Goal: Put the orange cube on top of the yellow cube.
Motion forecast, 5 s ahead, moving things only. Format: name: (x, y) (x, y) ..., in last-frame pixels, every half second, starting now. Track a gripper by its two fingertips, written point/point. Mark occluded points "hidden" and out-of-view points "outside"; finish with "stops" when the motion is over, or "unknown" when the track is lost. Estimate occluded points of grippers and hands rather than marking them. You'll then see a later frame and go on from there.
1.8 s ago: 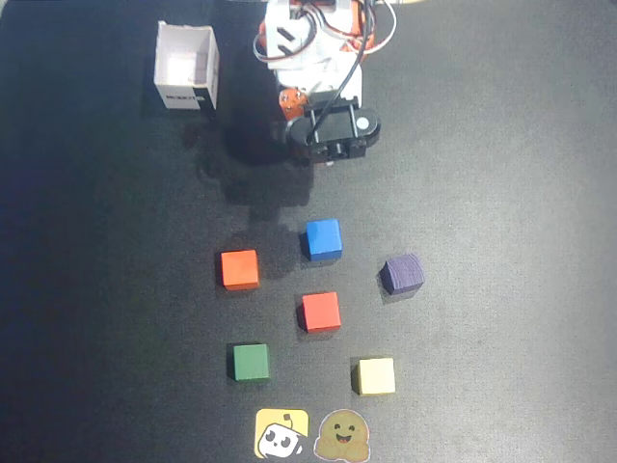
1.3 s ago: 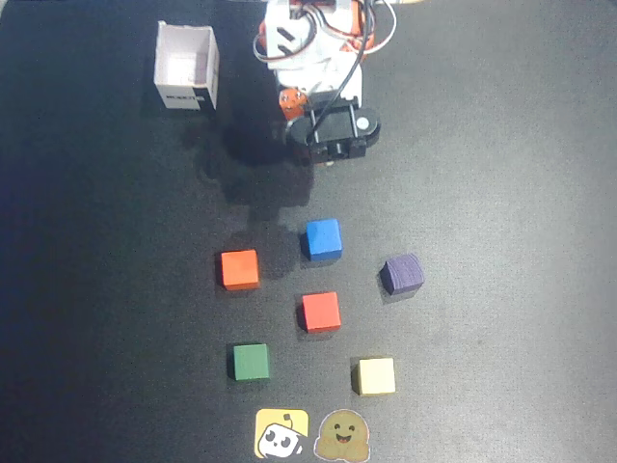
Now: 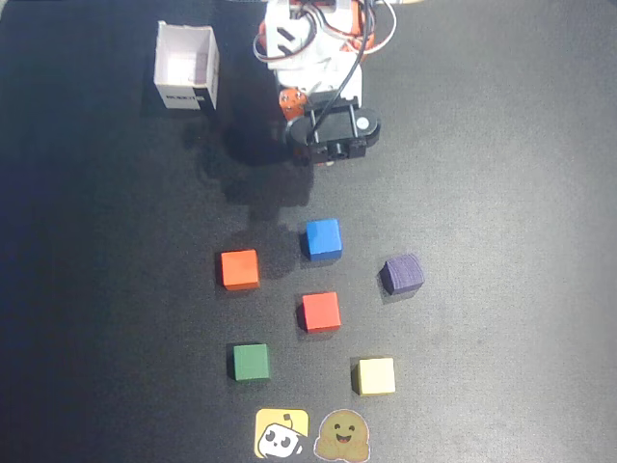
gripper: (316, 173)/(316, 173) (316, 173)/(316, 173) (316, 173)/(316, 173) (316, 173)/(316, 173) (316, 173)/(316, 173) (312, 173)/(312, 173) (310, 177)/(310, 171) (303, 212)/(304, 194) (265, 277)/(268, 256) (246, 291)/(252, 269) (249, 296)/(249, 273)

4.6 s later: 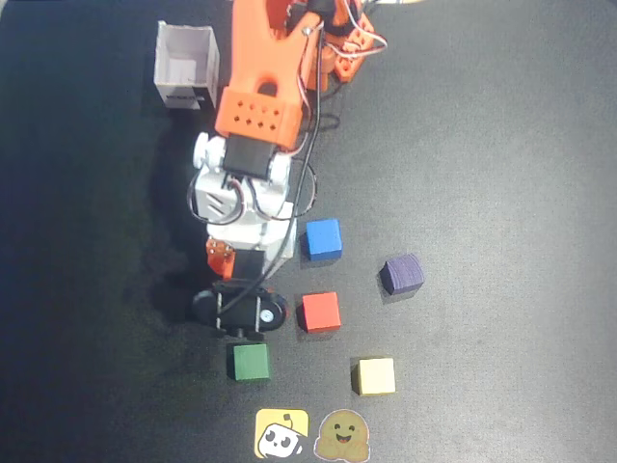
orange cube: (240, 269) (240, 269) (240, 269) (240, 269) (240, 269) (240, 269) (240, 269) (240, 266) (261, 264) (301, 280) (351, 341)
gripper: (248, 295)/(252, 272) (251, 295)/(250, 272) (248, 293)/(246, 270) (249, 282)/(248, 259) (249, 276)/(250, 253) (247, 277)/(249, 256) (247, 274)/(249, 253) (246, 274)/(248, 253) (246, 273)/(250, 253) (303, 292)/(303, 273) (361, 345)/(359, 325)

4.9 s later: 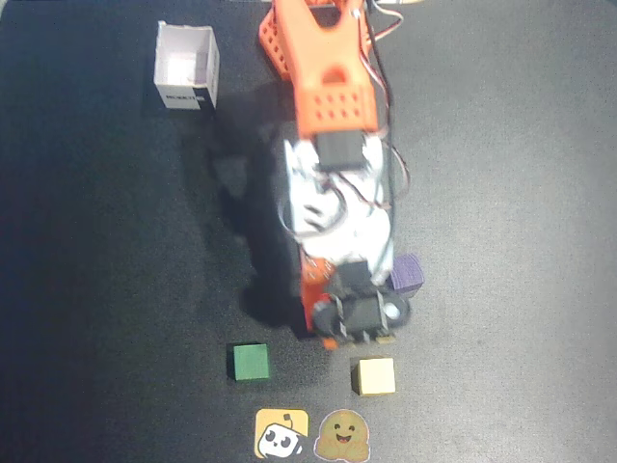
orange cube: (345, 329) (365, 374) (370, 371) (374, 368) (378, 365) (374, 370) (374, 372) (376, 372) (380, 371) stops
gripper: (350, 330)/(348, 311) (375, 378)/(372, 358) (397, 388)/(394, 368) (394, 369)/(389, 348) (394, 376)/(388, 355) (387, 378)/(382, 357) (388, 381)/(383, 360) (390, 381)/(385, 359) (397, 379)/(392, 358) (397, 379)/(392, 357) (398, 384)/(393, 357)

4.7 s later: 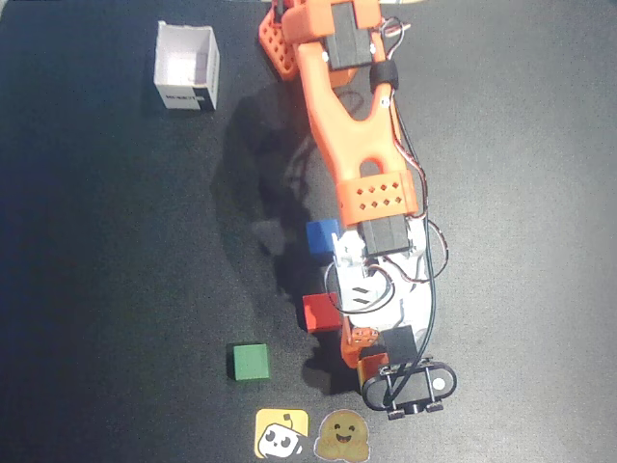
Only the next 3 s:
gripper: (397, 380)/(392, 354) (398, 386)/(395, 359) (403, 384)/(401, 357) (383, 333)/(382, 329) (326, 277)/(326, 277) (323, 234)/(323, 233) (322, 180)/(322, 179)

